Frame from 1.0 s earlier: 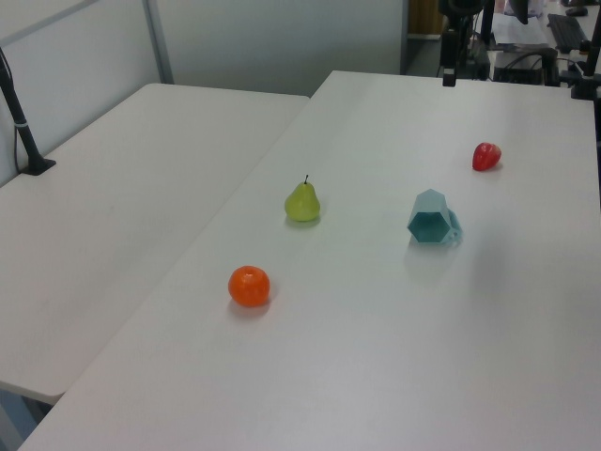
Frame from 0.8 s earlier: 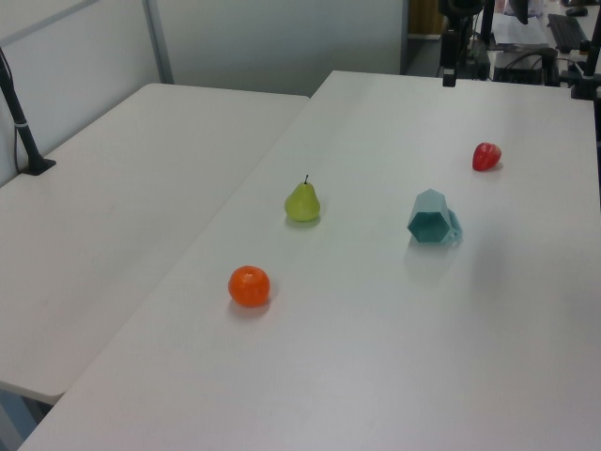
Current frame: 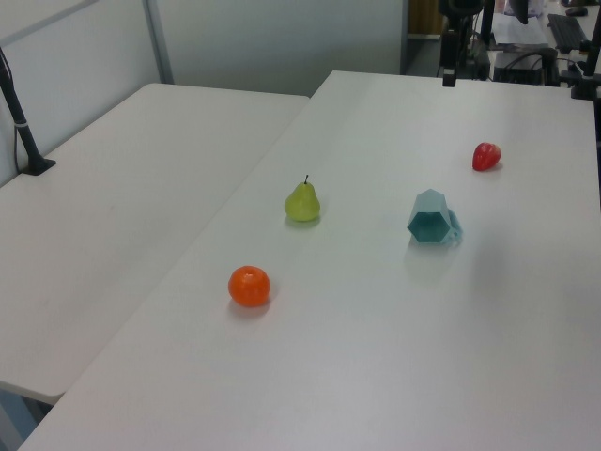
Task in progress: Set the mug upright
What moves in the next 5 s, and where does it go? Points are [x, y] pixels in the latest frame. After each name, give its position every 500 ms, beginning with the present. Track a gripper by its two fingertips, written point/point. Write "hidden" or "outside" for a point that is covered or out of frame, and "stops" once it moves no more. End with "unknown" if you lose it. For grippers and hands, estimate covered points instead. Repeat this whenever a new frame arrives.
teal hexagonal mug: [433, 218] [433, 218] [433, 218] [433, 218] [433, 218] [433, 218] [433, 218] [434, 213] [431, 202] [425, 180] [425, 158]
black two-finger gripper: [449, 86]/[449, 76] [447, 90]/[448, 81] [446, 129]/[446, 116] [457, 175]/[462, 169] [447, 215]/[453, 205] [436, 235]/[440, 208] [431, 231]/[434, 203] [432, 219]/[433, 209] [429, 205]/[430, 200] [423, 182]/[424, 177] [423, 155]/[424, 150]

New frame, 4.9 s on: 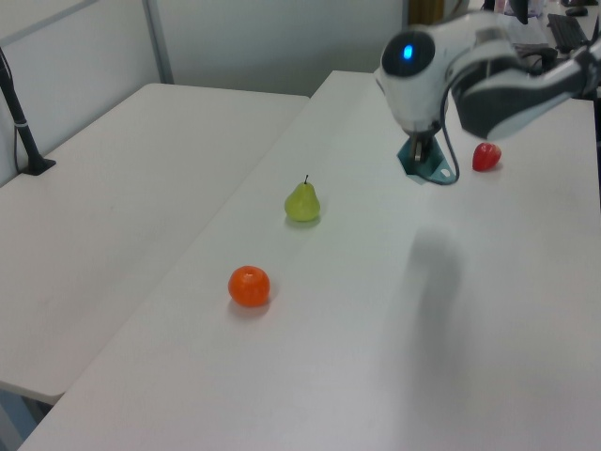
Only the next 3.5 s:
teal hexagonal mug: [424, 158] [428, 158] [424, 165] [413, 198] [402, 216] [396, 228] stops
black two-finger gripper: [421, 159]/[423, 153] [431, 145]/[427, 140] [425, 149]/[423, 144] [411, 183]/[408, 178] [399, 203]/[396, 198] [394, 215]/[391, 209] [399, 217]/[387, 203] [399, 159]/[394, 142]

